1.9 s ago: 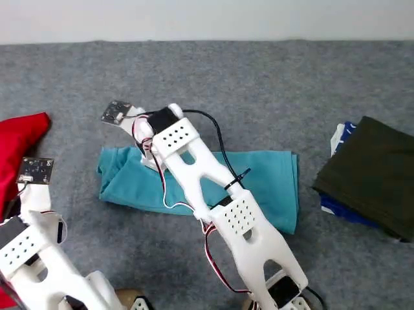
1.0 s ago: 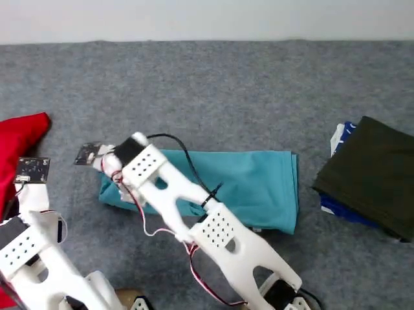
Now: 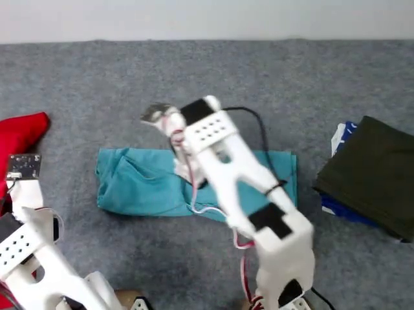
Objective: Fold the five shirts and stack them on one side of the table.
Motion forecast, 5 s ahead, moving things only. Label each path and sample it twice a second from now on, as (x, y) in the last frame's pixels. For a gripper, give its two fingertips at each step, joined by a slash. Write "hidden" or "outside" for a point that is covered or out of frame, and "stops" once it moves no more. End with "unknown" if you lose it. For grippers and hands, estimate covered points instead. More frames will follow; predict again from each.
teal shirt: (199, 185) (199, 185) (199, 185) (199, 185) (194, 186) (175, 185) (152, 182) (151, 180) stops
left gripper: (48, 235)/(40, 235) (48, 235)/(40, 235) (49, 236)/(41, 236) (49, 236)/(41, 236) (49, 236)/(41, 236) (48, 235)/(40, 235) (47, 234)/(39, 234) (47, 234)/(39, 234) (47, 234)/(39, 234) (32, 238)/(24, 238) (28, 240)/(21, 240)
right gripper: (197, 187)/(204, 181) (235, 192)/(246, 185) (262, 192)/(277, 186) (271, 191)/(279, 188) (259, 188)/(265, 185) (205, 180)/(211, 176) (141, 172)/(146, 167) (114, 174)/(118, 169) (141, 157)/(149, 149) (121, 195)/(126, 189) (118, 190)/(122, 185)

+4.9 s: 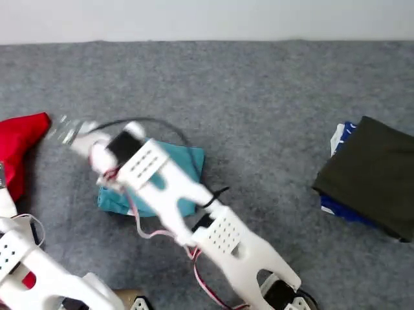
teal shirt: (150, 178) (148, 181) (147, 183) (147, 183) (147, 183) (148, 182) (166, 186) (215, 180) (225, 165) stops
right gripper: (119, 187)/(124, 181) (113, 203)/(117, 197) (113, 196)/(117, 190) (133, 169)/(141, 162) (164, 179)/(179, 167) (168, 174)/(177, 168) (190, 173)/(196, 169) (245, 157)/(250, 152) (246, 134)/(250, 127) (205, 138)/(211, 133) (188, 159)/(194, 153)

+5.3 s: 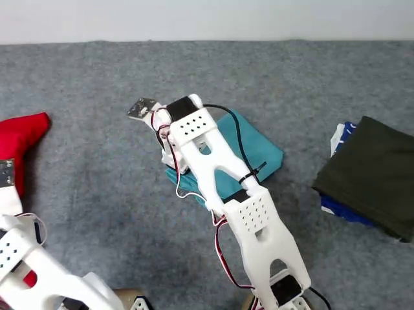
teal shirt: (224, 162) (224, 162) (224, 162) (224, 162) (224, 162) (223, 160) (229, 145) (269, 134) (327, 131) (376, 143) (378, 154)
left gripper: (32, 238)/(25, 238) (32, 238)/(25, 238) (32, 238)/(25, 238) (32, 238)/(25, 238) (32, 238)/(25, 238) (32, 238)/(25, 238) (32, 238)/(25, 238) (32, 238)/(25, 238) (32, 238)/(25, 238) (39, 235)/(31, 235) (40, 234)/(32, 234)
right gripper: (182, 172)/(188, 167) (211, 149)/(219, 145) (224, 153)/(239, 154) (223, 164)/(242, 169) (220, 176)/(241, 183) (223, 169)/(235, 173) (231, 150)/(238, 153) (266, 141)/(273, 143) (316, 141)/(324, 143) (366, 148)/(374, 150) (374, 157)/(382, 159)

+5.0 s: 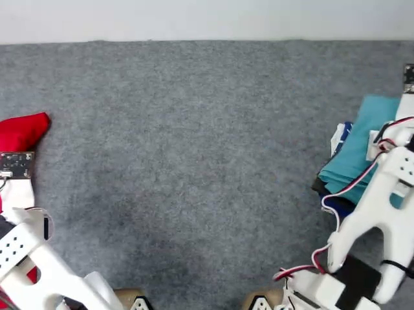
teal shirt: (378, 154) (384, 170) (388, 179) (388, 181) stops
red shirt: (12, 187) (12, 187) (12, 187) (12, 187) (12, 187) (12, 187) (12, 187) (12, 187) (15, 188) (41, 180) (84, 165)
left gripper: (40, 234)/(32, 234) (40, 234)/(32, 234) (40, 234)/(32, 234) (40, 234)/(32, 234) (40, 234)/(32, 234) (35, 237)/(27, 237) (28, 241)/(18, 241) (20, 245)/(9, 245) (21, 228)/(14, 227) (70, 189)/(63, 187) (143, 154)/(133, 150)
right gripper: (374, 157)/(382, 159) (380, 163)/(392, 166) (366, 166)/(381, 164) (367, 181)/(378, 176) (377, 191)/(385, 187) (375, 191)/(383, 188) (365, 192)/(373, 189) (355, 194)/(363, 191) (353, 194)/(361, 191) (353, 194)/(361, 191) (342, 193)/(351, 189)

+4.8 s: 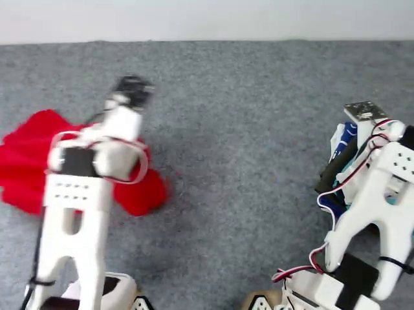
red shirt: (72, 166) (100, 163) (111, 162) (111, 162) (111, 162) (111, 162) (113, 160) (160, 153) (162, 154) (166, 153) (173, 153)
left gripper: (128, 163)/(122, 160) (164, 142)/(149, 135) (142, 146)/(123, 139) (81, 167)/(62, 163) (43, 183)/(23, 180) (48, 189)/(26, 183) (52, 195)/(29, 189) (97, 200)/(75, 190) (102, 166)/(85, 157) (97, 129)/(83, 124) (123, 150)/(107, 142)
right gripper: (353, 194)/(361, 191) (325, 190)/(335, 185) (279, 189)/(292, 181) (222, 191)/(237, 179) (187, 193)/(204, 180) (195, 184)/(201, 179) (219, 152)/(224, 147) (270, 134)/(276, 129) (277, 139)/(283, 135) (294, 143)/(299, 138) (302, 143)/(308, 139)

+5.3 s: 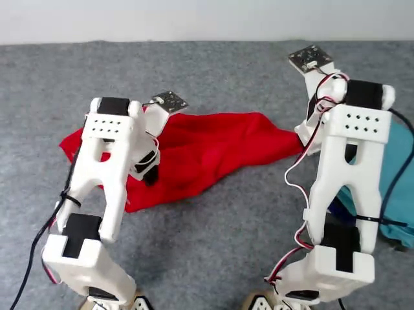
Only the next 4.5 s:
red shirt: (173, 153) (173, 152) (173, 146) (171, 148) (170, 150) (170, 150) (174, 141) (165, 142) (138, 162) (136, 169)
left gripper: (151, 183)/(135, 172) (149, 144)/(137, 136) (142, 123)/(131, 119) (146, 155)/(130, 146) (149, 179)/(131, 167) (145, 178)/(133, 170) (116, 156)/(110, 152) (82, 140)/(75, 136) (69, 157)/(62, 154) (69, 189)/(63, 185)
right gripper: (302, 143)/(308, 139) (302, 143)/(308, 139) (302, 143)/(308, 139) (297, 144)/(303, 140) (293, 145)/(299, 141) (292, 146)/(298, 141) (310, 136)/(319, 131) (332, 115)/(347, 109) (296, 121)/(309, 113) (221, 165)/(233, 155)

